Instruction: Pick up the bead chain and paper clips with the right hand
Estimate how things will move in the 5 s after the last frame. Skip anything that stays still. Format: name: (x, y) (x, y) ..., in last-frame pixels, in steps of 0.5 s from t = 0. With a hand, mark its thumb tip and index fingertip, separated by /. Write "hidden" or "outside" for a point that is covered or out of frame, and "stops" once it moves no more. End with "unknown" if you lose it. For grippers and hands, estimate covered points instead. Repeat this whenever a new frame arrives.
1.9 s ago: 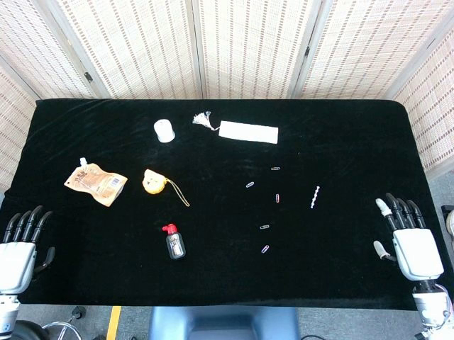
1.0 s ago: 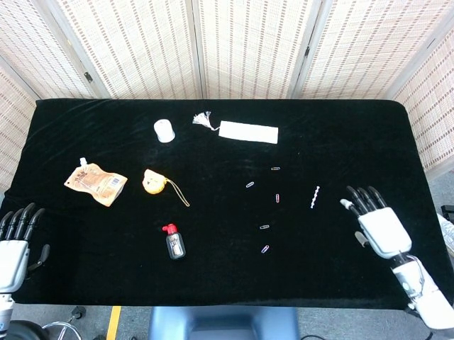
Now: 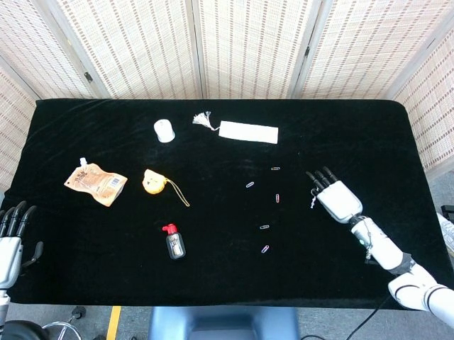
silver bead chain: (315, 197) (315, 197) hidden hidden hidden hidden hidden hidden (281, 210) (277, 206) (264, 197)
red paper clip: (277, 198) (277, 198) (277, 198) (277, 198) (277, 198) (277, 198) (277, 198) (277, 198) (277, 199) (275, 196) (263, 188)
left robot hand: (40, 243)/(35, 207) (38, 243)/(32, 207) (38, 243)/(32, 207) (37, 244)/(31, 207) (36, 244)/(31, 207) (36, 244)/(31, 207) (36, 245)/(31, 208) (34, 245)/(27, 208) (28, 246)/(20, 209) (25, 246)/(16, 210) (23, 246)/(13, 209)
right robot hand: (320, 203)/(314, 194) (313, 203)/(306, 195) (311, 202)/(305, 196) (310, 201)/(304, 197) (309, 200)/(304, 197) (307, 199)/(303, 195) (303, 196)/(299, 192) (292, 200)/(289, 195) (279, 208)/(277, 203) (274, 204)/(272, 199) (263, 195)/(260, 190)

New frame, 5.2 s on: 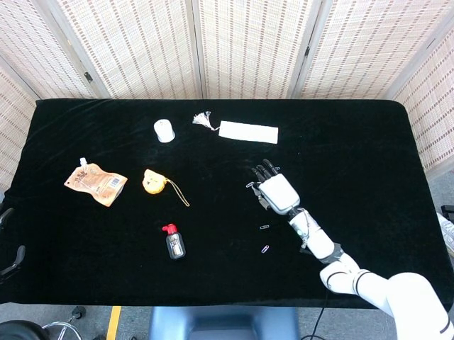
silver bead chain: (258, 193) (248, 191) (250, 200) (266, 222) (276, 238) (271, 236) (269, 234) (310, 220) (360, 227) (353, 227) (343, 239)
red paper clip: (256, 185) (247, 182) (250, 190) (264, 212) (274, 227) (270, 225) (268, 223) (309, 208) (361, 215) (353, 215) (348, 227)
pale blue paper clip: (250, 185) (247, 183) (249, 190) (263, 213) (273, 228) (269, 226) (267, 224) (308, 208) (360, 215) (351, 215) (346, 227)
silver paper clip: (265, 227) (265, 227) (265, 227) (265, 227) (265, 227) (265, 226) (265, 225) (305, 209) (358, 215) (348, 216) (344, 227)
left robot hand: (22, 246)/(12, 209) (17, 249)/(6, 210) (19, 249)/(9, 211) (27, 251)/(19, 213) (31, 254)/(23, 216) (29, 255)/(21, 216) (28, 255)/(20, 217) (33, 255)/(27, 217) (43, 256)/(39, 219) (38, 256)/(33, 219) (38, 256)/(33, 220)
right robot hand: (256, 192)/(253, 187) (247, 190)/(244, 185) (249, 198)/(247, 193) (265, 222)/(263, 217) (276, 239)/(273, 233) (271, 237)/(269, 231) (270, 234)/(267, 229) (311, 222)/(309, 215) (360, 230)/(360, 223) (352, 230)/(352, 222) (353, 235)/(346, 203)

